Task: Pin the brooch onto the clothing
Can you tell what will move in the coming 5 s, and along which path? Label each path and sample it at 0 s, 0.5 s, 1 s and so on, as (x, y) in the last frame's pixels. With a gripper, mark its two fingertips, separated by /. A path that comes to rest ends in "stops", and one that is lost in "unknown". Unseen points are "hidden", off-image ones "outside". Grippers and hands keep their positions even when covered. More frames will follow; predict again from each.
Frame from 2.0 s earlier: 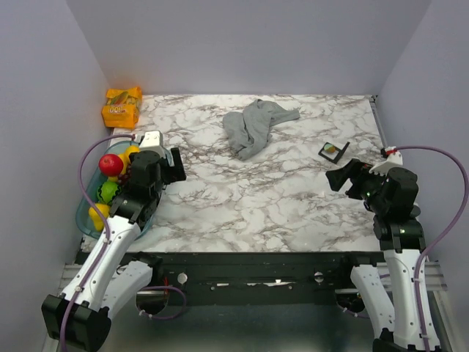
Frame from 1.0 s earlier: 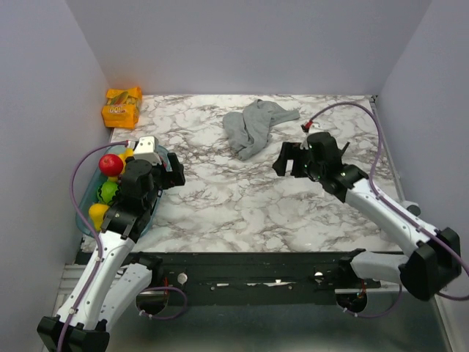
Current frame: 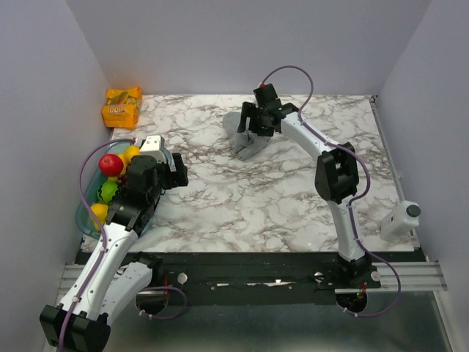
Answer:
gray tank top: (253, 127) (253, 140) (253, 170) (254, 183) (254, 186) (254, 186) (254, 186) (254, 186) (254, 186) (261, 173) (248, 190)
robot's left gripper: (160, 169)/(185, 167) (161, 169)/(186, 168) (161, 169)/(187, 168) (193, 167)/(217, 172) (241, 153)/(261, 161) (275, 147)/(292, 159) (282, 145)/(299, 157) (286, 154)/(300, 163) (292, 158)/(292, 158) (270, 104)/(270, 104) (229, 140)/(229, 140)
robot's right gripper: (238, 131)/(257, 135) (245, 141)/(261, 143) (255, 169)/(255, 169) (262, 216)/(281, 213) (285, 177)/(305, 181) (308, 182)/(328, 188) (314, 192)/(334, 198) (314, 194)/(334, 199) (313, 195)/(334, 200) (296, 199)/(313, 202) (280, 198)/(295, 198)

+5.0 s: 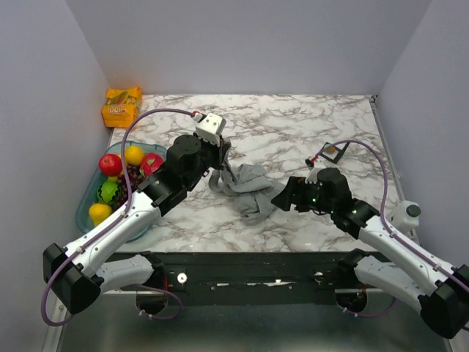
gray tank top: (248, 190) (249, 193) (249, 193) (249, 193) (249, 193) (249, 193) (249, 193) (248, 188) (244, 162) (254, 126) (248, 134)
robot's left gripper: (229, 143)/(229, 143) (259, 175)/(277, 186) (226, 155)/(248, 168) (199, 164)/(219, 168) (208, 175)/(224, 176) (211, 177)/(227, 178) (222, 180)/(223, 181) (213, 161)/(213, 161) (200, 113)/(200, 113) (173, 53)/(173, 53) (146, 38)/(146, 38)
robot's right gripper: (273, 199)/(288, 199) (288, 183)/(306, 184) (282, 192)/(302, 193) (268, 194)/(284, 195) (266, 199)/(277, 200) (268, 200)/(275, 201) (271, 200)/(271, 200) (273, 181)/(273, 181) (300, 121)/(300, 121) (345, 66)/(345, 66) (369, 59)/(369, 59)

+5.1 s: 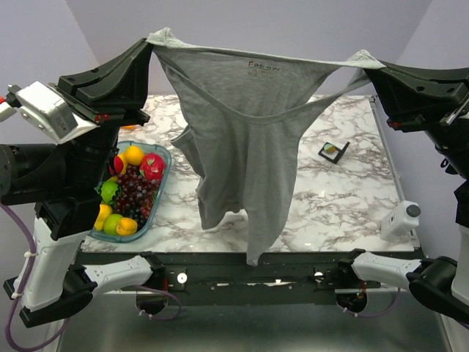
gray tank top: (246, 136) (246, 140) (250, 175) (250, 175) (250, 175) (250, 175) (250, 175) (252, 176) (254, 177) (254, 177) (256, 170)
robot's left gripper: (143, 36)/(143, 36) (197, 17)/(197, 17) (200, 91)/(221, 95) (202, 132)/(226, 134) (195, 212)/(218, 212) (193, 226)/(215, 225) (194, 226)/(215, 226) (198, 238)/(219, 240) (200, 245)/(214, 246) (216, 243)/(216, 243) (201, 196)/(201, 196)
robot's right gripper: (370, 59)/(370, 59) (322, 28)/(322, 28) (291, 100)/(311, 97) (287, 133)/(308, 132) (262, 224)/(280, 220) (242, 252)/(258, 249) (251, 247)/(251, 247) (288, 242)/(288, 242) (294, 241)/(294, 241) (294, 240)/(294, 240) (301, 198)/(301, 198)

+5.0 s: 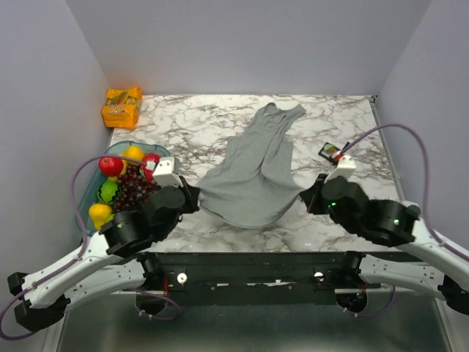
gray tank top: (256, 169) (263, 147) (256, 179) (244, 129) (245, 97) (247, 131) (248, 157) (248, 162) (248, 168) (248, 177) (248, 177)
robot's left gripper: (198, 189)/(198, 189) (133, 96)/(133, 96) (153, 77)/(153, 77) (177, 18)/(177, 18) (151, 26)/(151, 26) (199, 186)/(199, 186) (190, 196)/(190, 196) (184, 203)/(184, 203) (183, 208)/(184, 208) (178, 209)/(197, 200) (195, 162)/(218, 162)
robot's right gripper: (303, 192)/(303, 192) (411, 104)/(411, 104) (366, 83)/(366, 83) (321, 30)/(321, 30) (349, 40)/(349, 40) (310, 176)/(310, 176) (315, 197)/(315, 197) (316, 206)/(316, 206) (315, 212)/(319, 215) (310, 210)/(324, 218) (268, 204)/(284, 205)

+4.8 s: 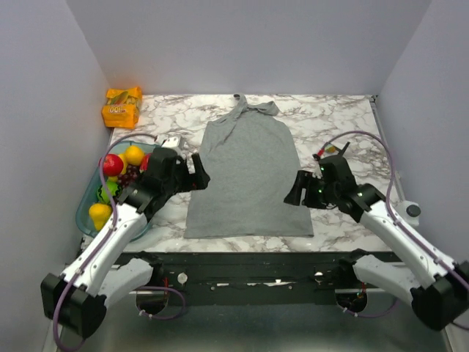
gray tank top: (248, 177) (248, 177) (248, 178) (245, 182) (248, 187) stops
robot's left gripper: (185, 179)/(208, 177) (207, 166)/(229, 166) (205, 182)/(226, 182) (201, 190)/(222, 190) (193, 185)/(216, 184) (193, 134)/(218, 135) (193, 137)/(217, 140) stops
robot's right gripper: (286, 199)/(302, 202) (248, 221)/(265, 220) (240, 230)/(258, 228) (238, 236)/(256, 236) (252, 244)/(276, 243) (295, 153)/(320, 158) (318, 129)/(338, 134) (320, 141)/(336, 145) (324, 148)/(338, 151) (326, 151)/(338, 153) (331, 150)/(343, 151)

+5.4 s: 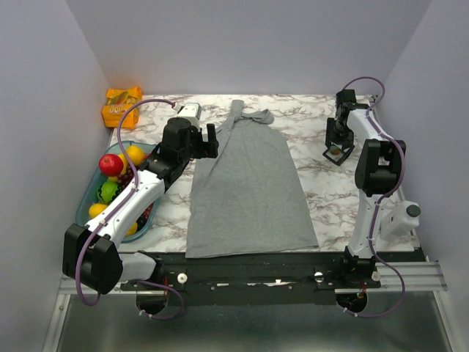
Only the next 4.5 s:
robot's right gripper: (330, 149)/(342, 150) (330, 150)/(342, 151) (329, 150)/(342, 152) (331, 153)/(341, 154) (329, 152)/(337, 153) (326, 158)/(334, 160) (321, 158)/(329, 159) (311, 157)/(320, 158) (320, 147)/(334, 151) (323, 152)/(338, 157)

